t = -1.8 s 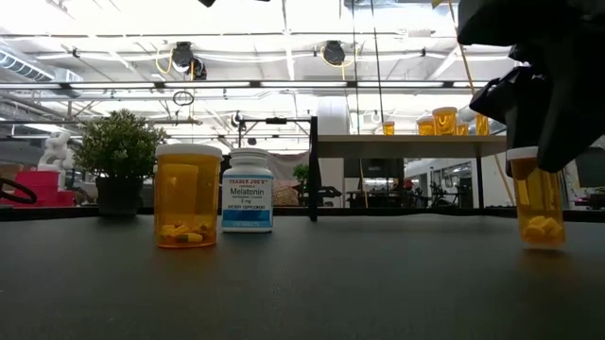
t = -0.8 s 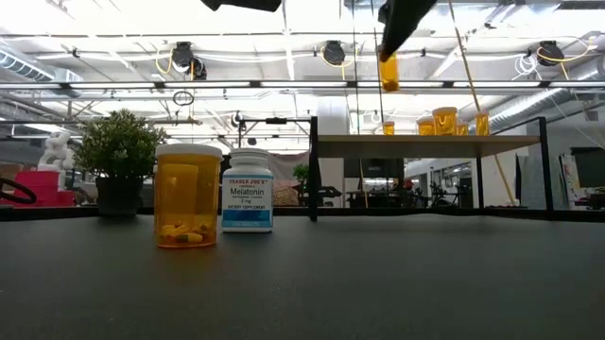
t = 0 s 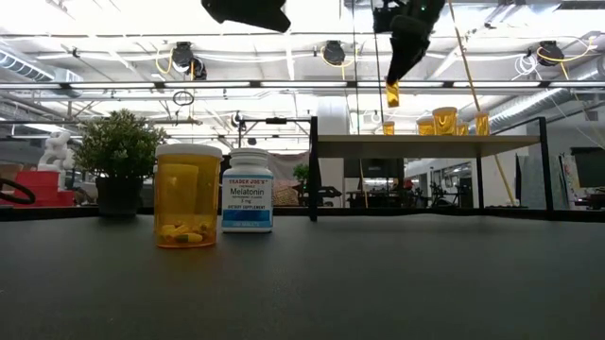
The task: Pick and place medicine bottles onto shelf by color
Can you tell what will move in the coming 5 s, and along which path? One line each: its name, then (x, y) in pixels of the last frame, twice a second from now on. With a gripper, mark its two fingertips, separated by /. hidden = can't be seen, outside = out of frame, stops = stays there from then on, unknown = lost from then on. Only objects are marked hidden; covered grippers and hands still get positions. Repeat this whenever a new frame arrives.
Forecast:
slim amber pill bottle: (392, 92) (393, 101) (394, 110) (395, 122) stops
left gripper: (284, 32)/(289, 25) (282, 36)/(287, 29) (280, 39)/(285, 32) (279, 39)/(285, 32) (279, 39)/(285, 32) (279, 39)/(285, 32) (278, 39)/(283, 33) (276, 39)/(282, 33) (273, 40)/(279, 34) (227, 67)/(234, 61) (194, 96)/(202, 91)
right gripper: (387, 82)/(391, 86) (387, 91)/(392, 95) (387, 101)/(393, 106) (388, 112)/(393, 118) (386, 117)/(392, 123) (391, 120)/(397, 127) (391, 92)/(398, 99) (398, 57)/(404, 65) (425, 16)/(430, 20) (405, 11)/(410, 15) (400, 8)/(405, 13)

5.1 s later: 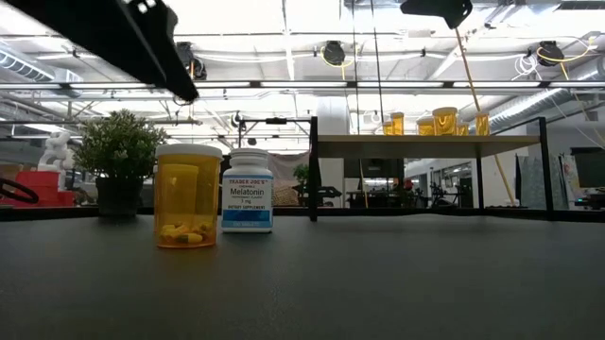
wide amber bottle with capsules: (187, 195) (187, 195) (189, 195) (193, 195) (196, 196) (197, 196) (212, 168) (254, 102) (302, 45) (325, 28) (336, 44)
left gripper: (188, 101)/(197, 97) (183, 137)/(205, 132) (183, 160)/(209, 155) (179, 186)/(200, 172) (177, 198)/(196, 178) (184, 191)/(202, 173) (207, 151)/(225, 142) (251, 81)/(269, 80) (297, 37)/(309, 31) (320, 25)/(329, 18) (331, 41)/(340, 35)
right gripper: (400, 8)/(405, 13) (399, 10)/(404, 15) (398, 10)/(403, 15) (398, 10)/(403, 15) (397, 9)/(402, 14) (397, 8)/(402, 13) (397, 9)/(402, 14) (403, 15)/(407, 20) (417, 29)/(422, 35) (423, 36)/(428, 41) (424, 39)/(429, 44)

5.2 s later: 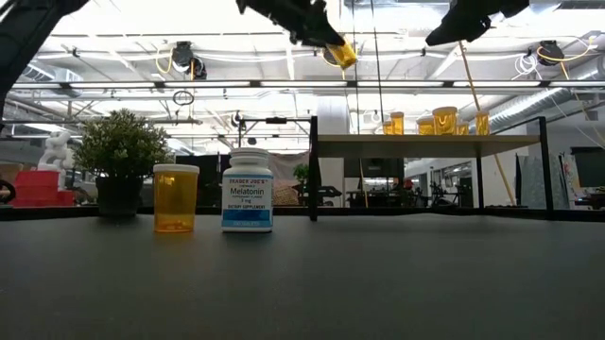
wide amber bottle with capsules: (340, 51) (348, 86) (352, 108) (352, 121) (352, 124) (353, 126) (366, 127) stops
left gripper: (336, 47)/(345, 42) (343, 83)/(352, 78) (347, 105)/(356, 101) (349, 118)/(356, 115) (348, 121)/(356, 119) (356, 126)/(351, 121) (359, 124)/(353, 119) (356, 114)/(364, 109) (356, 117)/(369, 112) (356, 123)/(373, 117) (358, 125)/(375, 120)

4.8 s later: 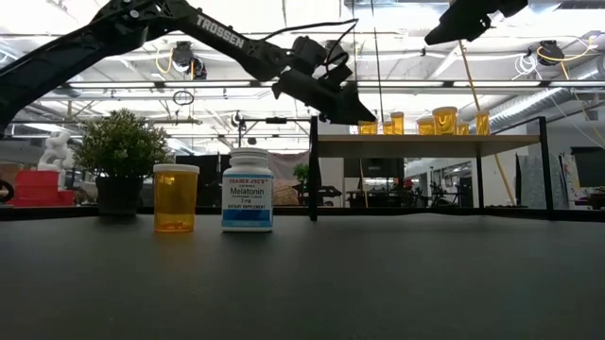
left gripper: (356, 126)/(376, 120) (359, 125)/(374, 120) (358, 124)/(371, 120) (357, 124)/(369, 120) (355, 125)/(368, 121) (352, 127)/(369, 122) (336, 90)/(351, 85) (305, 74)/(317, 65) (256, 70)/(262, 58) (196, 111)/(201, 97) (168, 142)/(174, 131)
right gripper: (423, 40)/(428, 44) (423, 40)/(428, 44) (424, 40)/(429, 45) (425, 40)/(430, 46) (425, 41)/(430, 46) (425, 41)/(430, 46) (432, 45)/(437, 50) (452, 31)/(456, 36) outside outside (425, 0)/(430, 2)

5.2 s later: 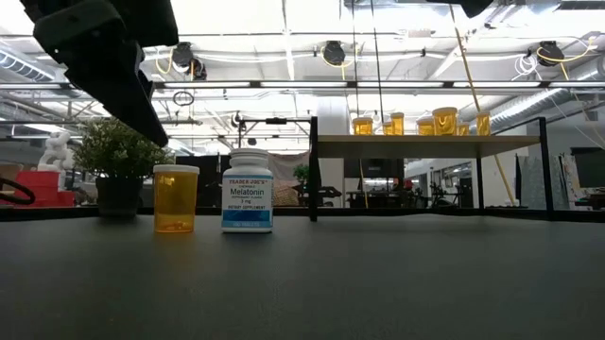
empty amber pill bottle: (175, 198) (175, 198) (175, 198) (175, 198) (175, 198) (178, 188) (183, 169) (206, 107) (258, 40) (306, 34) (344, 55)
left gripper: (163, 147)/(168, 140) (169, 159)/(175, 151) (175, 171)/(181, 162) (177, 178)/(182, 169) (178, 185)/(182, 175) (180, 174)/(186, 165) (184, 153)/(191, 145) (203, 89)/(210, 81) (249, 26)/(261, 18) (302, 22)/(312, 16) (343, 44)/(350, 39)
right gripper: (425, 0)/(430, 2) (425, 0)/(430, 2) (425, 0)/(430, 3) (425, 0)/(430, 3) (425, 0)/(430, 3) (425, 0)/(430, 3) (425, 0)/(430, 3) (427, 1)/(431, 5) (431, 7)/(436, 13) outside outside

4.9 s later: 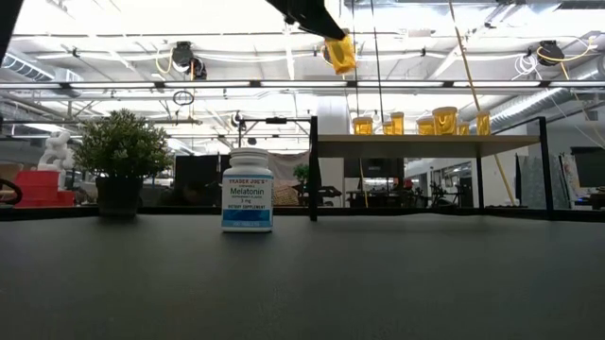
empty amber pill bottle: (339, 52) (356, 75) (363, 99) (367, 109) (369, 117) (370, 123) stops
left gripper: (338, 41)/(346, 35) (357, 65)/(362, 60) (364, 90)/(368, 86) (369, 101)/(372, 96) (371, 108)/(375, 104) (373, 114)/(377, 109) (369, 106)/(373, 101) (342, 82)/(349, 72) (327, 79)/(334, 69) (320, 76)/(327, 63) (317, 73)/(325, 55)
right gripper: outside outside outside outside outside outside outside (451, 10)/(456, 14) (471, 38)/(477, 44) outside outside

